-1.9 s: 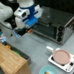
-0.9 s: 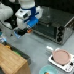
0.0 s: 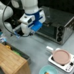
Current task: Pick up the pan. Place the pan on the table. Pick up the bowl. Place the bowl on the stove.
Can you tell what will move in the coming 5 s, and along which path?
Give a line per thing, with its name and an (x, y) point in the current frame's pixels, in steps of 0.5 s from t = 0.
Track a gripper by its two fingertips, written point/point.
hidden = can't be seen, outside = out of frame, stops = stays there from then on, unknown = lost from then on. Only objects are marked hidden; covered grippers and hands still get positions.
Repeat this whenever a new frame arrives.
robot gripper: (31, 35)/(38, 30) (34, 37)/(40, 32) (38, 40)/(44, 34) (42, 42)/(48, 37) (44, 45)/(49, 39) (45, 47)/(50, 41) (46, 49)/(51, 43) (46, 51)/(51, 45) (47, 51)/(52, 46) (47, 52)/(52, 46) (47, 52)/(52, 47)

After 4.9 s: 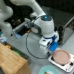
pink pan with white handle: (60, 56) (60, 56) (60, 56) (60, 56) (59, 54) (56, 52) (50, 51) (45, 49) (41, 49) (39, 50) (39, 51)
robot gripper: (47, 52)/(52, 46) (49, 50)/(50, 48) (49, 50)/(50, 48) (48, 50)/(50, 48) (47, 48)/(49, 46) (45, 46)/(46, 45) (39, 45)/(41, 43) (34, 43)/(36, 42) (30, 43)/(32, 42) (29, 44)/(31, 43) (29, 46)/(31, 44)

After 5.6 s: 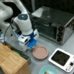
robot gripper: (29, 47)/(30, 46) (28, 49)/(32, 45) (27, 49)/(33, 44) (27, 48)/(33, 43) (26, 46)/(32, 41) (26, 43)/(32, 38) (27, 42)/(33, 37) (28, 42)/(34, 36) (30, 45)/(37, 38) (32, 49)/(39, 42) (35, 57)/(41, 49)

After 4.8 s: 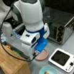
robot gripper: (34, 54)/(39, 46) (37, 62)/(42, 53) (39, 68)/(43, 59) (40, 72)/(43, 63) (39, 73)/(42, 67) outside outside outside outside outside outside

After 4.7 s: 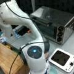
teal bowl with carrot: (49, 73) (49, 73) (48, 73) (48, 73) (48, 73) (48, 73) (49, 71) (50, 68) (52, 65) (56, 61) (60, 57)
robot gripper: outside outside outside outside outside outside outside outside (45, 69)/(45, 68) (48, 65)/(49, 64) (52, 60)/(53, 59)

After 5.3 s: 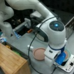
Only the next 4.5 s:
robot gripper: (54, 58)/(55, 57) (54, 57)/(55, 56) (54, 57)/(55, 56) (54, 58)/(55, 56) (53, 59)/(55, 55) (51, 60)/(55, 54) (49, 58)/(54, 51) (47, 55)/(51, 48) (42, 51)/(47, 44) (37, 49)/(43, 42)

